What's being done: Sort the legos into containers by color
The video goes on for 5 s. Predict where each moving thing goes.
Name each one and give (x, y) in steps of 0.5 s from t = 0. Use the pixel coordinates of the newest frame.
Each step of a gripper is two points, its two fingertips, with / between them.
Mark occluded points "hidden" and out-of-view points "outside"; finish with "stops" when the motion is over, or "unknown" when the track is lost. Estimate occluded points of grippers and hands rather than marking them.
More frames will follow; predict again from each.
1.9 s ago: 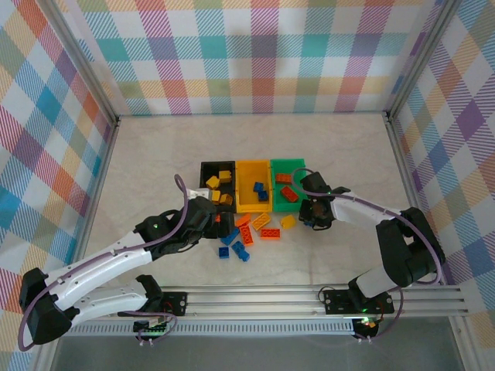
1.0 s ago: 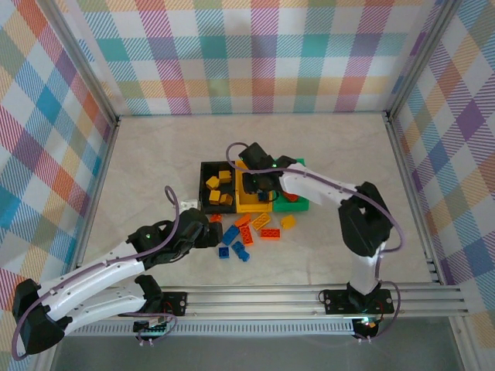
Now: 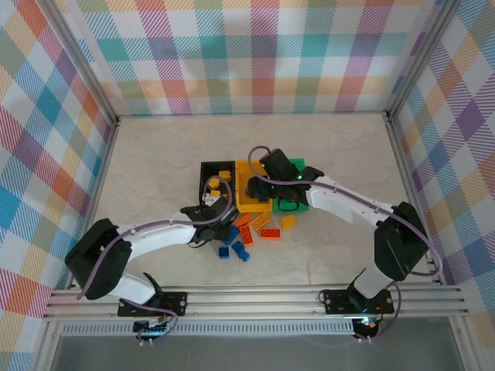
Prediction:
robot's left gripper: (202, 225)/(222, 227) (207, 222)/(216, 223) (205, 224)/(212, 225) (206, 216)/(214, 216) (273, 182)/(280, 183) (287, 176)/(298, 178) (265, 173)/(293, 177) (206, 210)/(235, 210) (182, 223)/(211, 220) (173, 225)/(203, 221) (167, 236)/(197, 230)
robot's right gripper: (253, 188)/(277, 186) (254, 187)/(277, 185) (255, 188)/(279, 187) (261, 191)/(285, 190) (296, 200)/(321, 204) (299, 207)/(325, 211) (285, 214)/(309, 217) (280, 220)/(302, 221) (281, 220)/(296, 220) (271, 208)/(283, 207) (213, 182)/(225, 179)

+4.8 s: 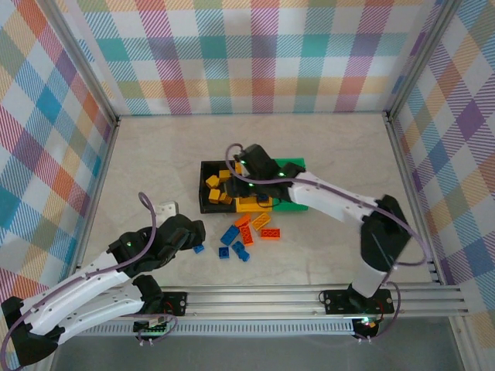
small blue brick: (197, 247) hidden hidden hidden hidden hidden hidden hidden (263, 195) stops
robot's left gripper: (167, 231)/(197, 226) (169, 241)/(198, 236) (188, 246)/(215, 245) (188, 249)/(207, 247) (189, 245)/(205, 244) (196, 238)/(204, 238) (232, 192)/(240, 192) (251, 181)/(266, 182) (232, 177)/(261, 177) (199, 212)/(228, 210) (194, 215)/(222, 212)
robot's right gripper: (230, 188)/(242, 185) (203, 179)/(223, 175) (224, 185)/(246, 181) (242, 197)/(265, 194) (244, 199)/(267, 195) (247, 199)/(269, 196) (264, 210)/(287, 208) (271, 220)/(296, 219) (263, 232)/(289, 232) (260, 233)/(285, 232) (267, 233)/(284, 231)

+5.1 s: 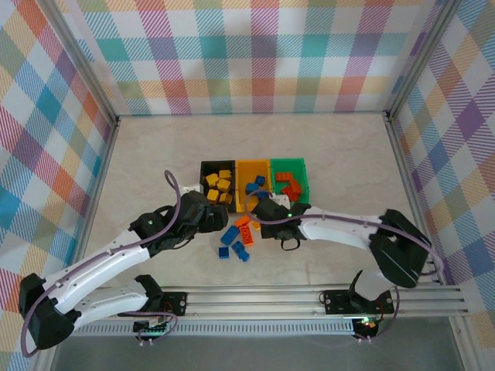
small blue brick: (224, 252) (224, 252) (224, 252) hidden hidden hidden hidden hidden hidden (245, 179) (245, 179)
robot's left gripper: (193, 215)/(222, 213) (186, 224)/(215, 220) (192, 233)/(220, 231) (211, 251)/(230, 255) (215, 251)/(229, 255) (215, 246)/(224, 248) (241, 189)/(249, 189) (249, 181)/(263, 181) (223, 181)/(251, 179) (188, 216)/(216, 211) (184, 222)/(211, 217)
robot's right gripper: (268, 229)/(285, 227) (276, 181)/(293, 182) (270, 172)/(295, 174) (274, 188)/(300, 190) (277, 187)/(303, 189) (279, 192)/(304, 195) (274, 215)/(298, 215) (269, 234)/(291, 230) (250, 260)/(269, 249) (239, 264)/(252, 255) (240, 259)/(246, 255)

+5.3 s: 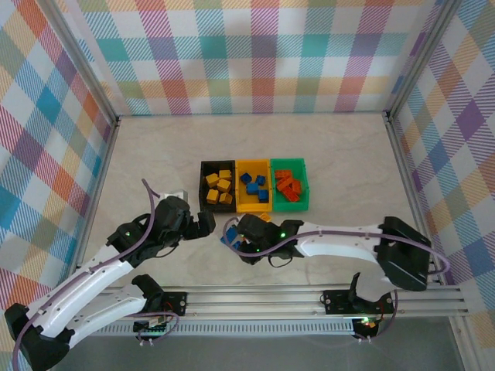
long blue brick: (230, 235) (230, 235) (230, 235) hidden (218, 238) (218, 239) (216, 238) hidden hidden (250, 186) (250, 186)
robot's left gripper: (182, 224)/(210, 219) (192, 232)/(219, 228) (208, 234)/(228, 235) (218, 232)/(231, 233) (204, 228)/(226, 229) (207, 234)/(226, 236) (210, 233)/(218, 234) (250, 179)/(258, 179) (248, 177)/(269, 178) (201, 198)/(230, 196) (169, 223)/(198, 217)
robot's right gripper: (242, 252)/(247, 249) (246, 183)/(252, 182) (238, 178)/(259, 174) (249, 186)/(271, 183) (250, 186)/(272, 183) (254, 184)/(276, 182) (256, 187)/(279, 185) (270, 205)/(293, 204) (269, 219)/(292, 217) (239, 259)/(257, 247) (217, 248)/(231, 237)

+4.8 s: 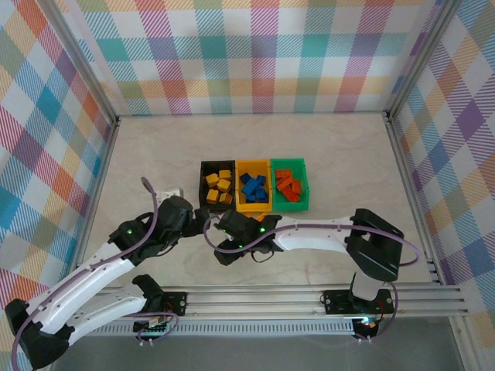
small blue brick: hidden (238, 247) hidden hidden hidden hidden (256, 182) stops
robot's left gripper: (174, 220)/(203, 215) (162, 225)/(191, 218) (162, 226)/(192, 219) (166, 224)/(195, 218) (185, 228)/(213, 224) (212, 233)/(239, 235) (241, 237)/(267, 243) (248, 238)/(261, 242) (239, 238)/(257, 244) (245, 237)/(252, 239) (258, 217)/(267, 219)
robot's right gripper: (221, 254)/(236, 242) (225, 246)/(238, 236) (235, 254)/(243, 247) (236, 220)/(243, 216) (245, 184)/(255, 182) (242, 176)/(266, 173) (264, 193)/(288, 192) (270, 195)/(295, 194) (271, 197)/(296, 195) (273, 197)/(299, 196) (288, 201)/(314, 203)

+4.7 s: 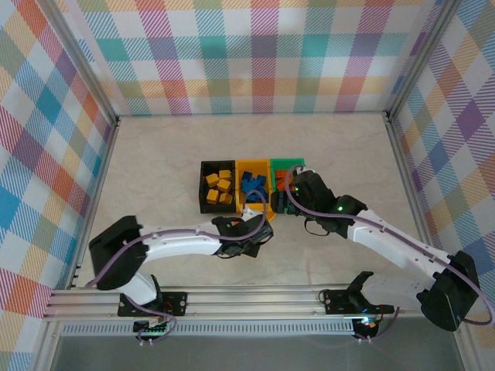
small blue brick: (251, 189) (251, 189) (251, 189) (251, 189) (251, 184) (251, 180) (251, 177) (251, 177) (251, 177) (251, 177) hidden
red brick: hidden hidden hidden (295, 186) hidden hidden hidden hidden hidden (293, 175) hidden
small blue brick: (261, 193) (261, 193) (261, 193) (261, 192) (260, 189) (260, 185) stops
small yellow brick: (224, 185) hidden hidden hidden hidden hidden hidden hidden hidden (223, 173) (223, 173)
red brick: (285, 183) (285, 183) (285, 183) (285, 183) hidden hidden hidden hidden hidden (283, 172) hidden
small blue brick: (247, 176) hidden hidden hidden hidden hidden (246, 165) (246, 165) (246, 165) (246, 165) hidden
small blue brick: (250, 198) (250, 198) (250, 198) (250, 197) (250, 193) (249, 189) (249, 185) hidden hidden hidden (249, 185)
long blue brick: (250, 186) (250, 186) (250, 186) (250, 186) (250, 182) (249, 178) (249, 175) (249, 175) (249, 175) (249, 175) hidden
small blue brick: (256, 182) (256, 182) (256, 182) (256, 182) (255, 178) (254, 174) (254, 172) (254, 172) (254, 172) (254, 172) hidden
red brick: hidden hidden hidden (285, 189) hidden hidden hidden hidden hidden (282, 179) (282, 179)
black bin: (217, 187) (217, 187) (217, 187) (217, 186) (217, 182) (217, 178) (217, 175) stops
yellow bin: (254, 186) (254, 186) (254, 186) (254, 185) (253, 181) (253, 177) stops
green bin: (289, 185) (289, 185) (289, 185) (289, 184) (289, 180) (288, 176) stops
robot's left gripper: (245, 239)/(253, 242) (271, 194)/(279, 195) (282, 176)/(293, 179) (260, 168)/(288, 170) (211, 215)/(238, 213) (212, 218)/(238, 215) (214, 199)/(239, 196) (225, 214)/(249, 216) (235, 220)/(248, 224) (245, 212)/(250, 213) (285, 168)/(291, 169)
robot's right gripper: (276, 198)/(301, 198) (291, 202)/(318, 204) (293, 206)/(320, 209) (281, 211)/(305, 212) (269, 219)/(291, 219) (263, 209)/(285, 210) (261, 197)/(282, 198) (267, 198)/(289, 200) (274, 197)/(297, 200) (283, 199)/(306, 203) (293, 209)/(317, 214)

